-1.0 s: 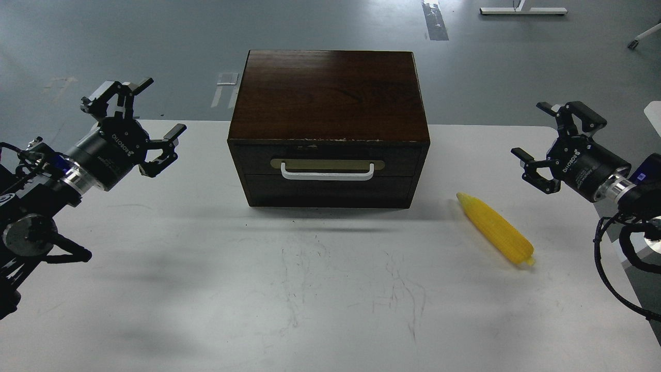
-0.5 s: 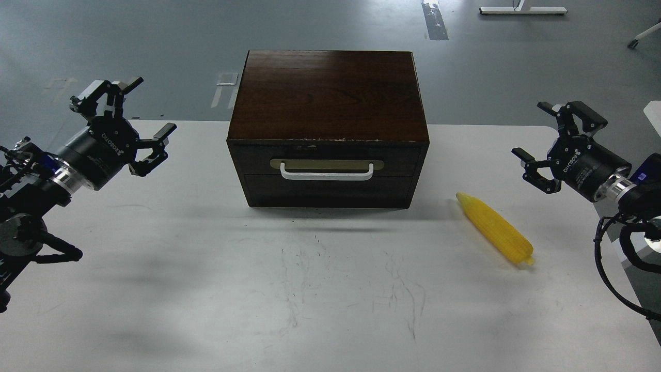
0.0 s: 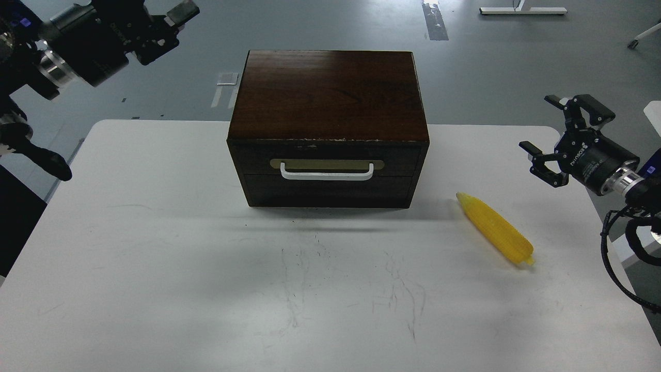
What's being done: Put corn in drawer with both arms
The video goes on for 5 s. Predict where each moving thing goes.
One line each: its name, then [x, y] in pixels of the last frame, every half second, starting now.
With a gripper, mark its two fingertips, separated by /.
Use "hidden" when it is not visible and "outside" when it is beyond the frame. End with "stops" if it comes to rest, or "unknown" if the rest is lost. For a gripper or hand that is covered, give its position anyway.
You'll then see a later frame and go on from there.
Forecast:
wooden drawer with white handle: [327, 162] [327, 162] [327, 162] [327, 162] [327, 162] [327, 162] [327, 162] [328, 175] [328, 189] stops
robot's left gripper: outside [407, 117]/[381, 83] [377, 193]/[367, 146] [344, 206]/[336, 161] [340, 210]/[332, 167] [336, 213]/[329, 169] [336, 221]/[330, 178] [346, 249]/[345, 202] [350, 285]/[356, 233] [418, 250]/[404, 199] [280, 16]/[291, 71]
robot's right gripper: [548, 98]/[523, 141] [553, 99]/[528, 142] [553, 101]/[529, 143] [555, 101]/[530, 143] [556, 102]/[531, 144] [558, 102]/[533, 144] [562, 101]/[536, 143] [563, 101]/[537, 143] [562, 101]/[536, 143] [564, 100]/[538, 142] [568, 101]/[543, 144]

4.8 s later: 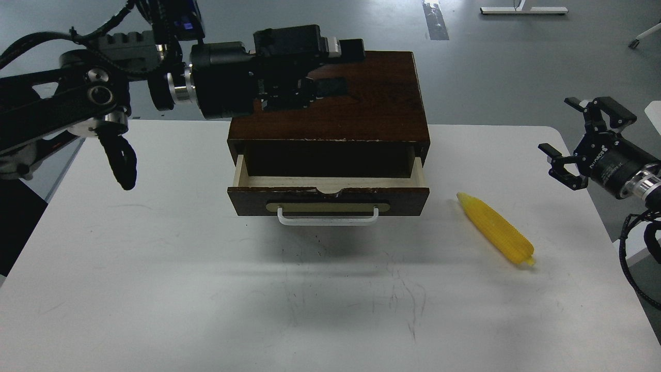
yellow corn cob: [497, 228] [497, 228] [497, 228] [497, 228] [497, 228] [498, 205] [415, 104] [330, 133] [321, 161] [324, 165] hidden
robot's left gripper: [357, 40]/[345, 77] [187, 47]/[217, 97] [158, 66]/[188, 111] [159, 61]/[190, 107] [160, 62]/[192, 108] [159, 60]/[191, 106] [157, 54]/[190, 101] [155, 51]/[188, 98] [154, 51]/[188, 97] [152, 50]/[186, 97] [150, 48]/[184, 95]
robot's right gripper: [569, 100]/[543, 143] [553, 114]/[536, 156] [527, 160]/[553, 175] [495, 218]/[526, 210] [485, 232]/[507, 224] [501, 225]/[501, 225] [447, 87]/[447, 87] [333, 141]/[334, 140] [336, 174]/[338, 161] [333, 184]/[341, 147] [308, 134]/[328, 93]

